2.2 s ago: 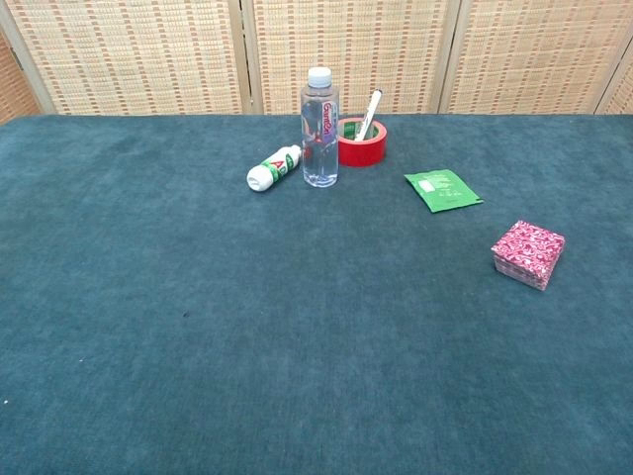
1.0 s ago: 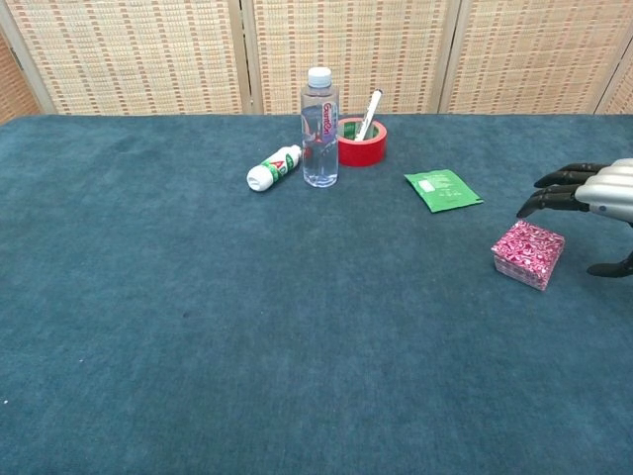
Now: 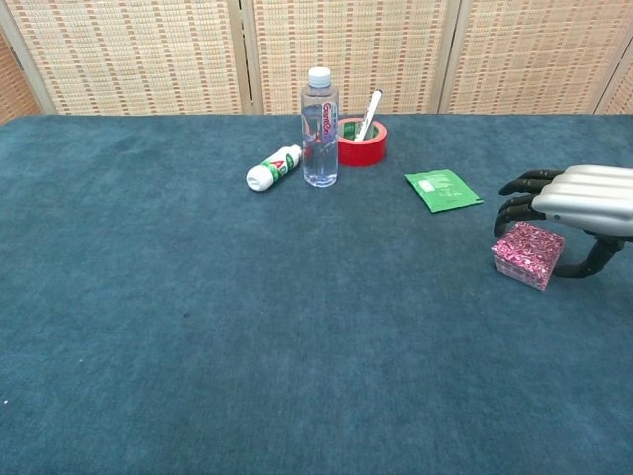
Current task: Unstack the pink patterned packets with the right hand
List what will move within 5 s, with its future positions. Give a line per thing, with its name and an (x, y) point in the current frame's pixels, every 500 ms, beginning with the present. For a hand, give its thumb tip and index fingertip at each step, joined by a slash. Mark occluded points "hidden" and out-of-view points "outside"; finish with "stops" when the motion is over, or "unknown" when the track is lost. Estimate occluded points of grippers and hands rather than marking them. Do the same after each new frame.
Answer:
pink patterned packet: (528, 248) (528, 248) (530, 250) (531, 250) (531, 245) (527, 234) (482, 260) (455, 283) (439, 299) stops
right hand: (553, 271)/(497, 235) (548, 270)/(497, 237) (549, 270)/(503, 240) (549, 270)/(504, 240) (550, 266)/(504, 235) (544, 256)/(498, 222) (503, 281)/(452, 248) (487, 299)/(415, 253) (494, 302)/(405, 243) (556, 268)/(474, 210) (573, 274)/(493, 220)

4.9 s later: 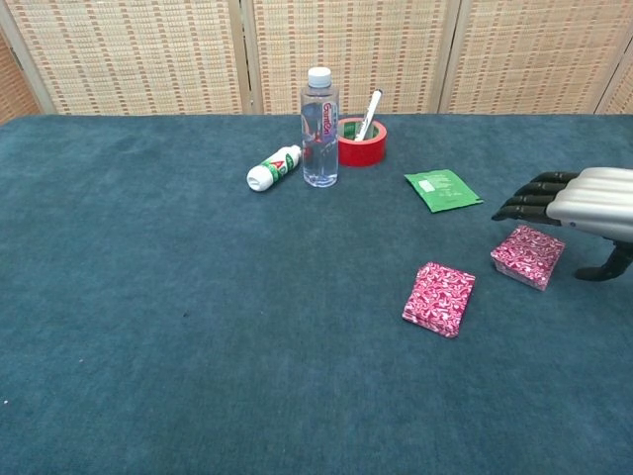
pink patterned packet: (528, 255) (528, 255) (527, 255) (533, 256) (534, 256) (531, 251) (528, 246) (534, 271) (555, 334) (538, 336) (534, 336)
right hand: (576, 274)/(493, 218) (561, 273)/(496, 231) (550, 275)/(495, 240) (550, 276)/(502, 247) (549, 277)/(504, 247) (547, 272)/(501, 240) (544, 266)/(497, 234) (553, 291)/(499, 257) (582, 353)/(512, 318) (578, 357)/(480, 297) (592, 302)/(500, 214)

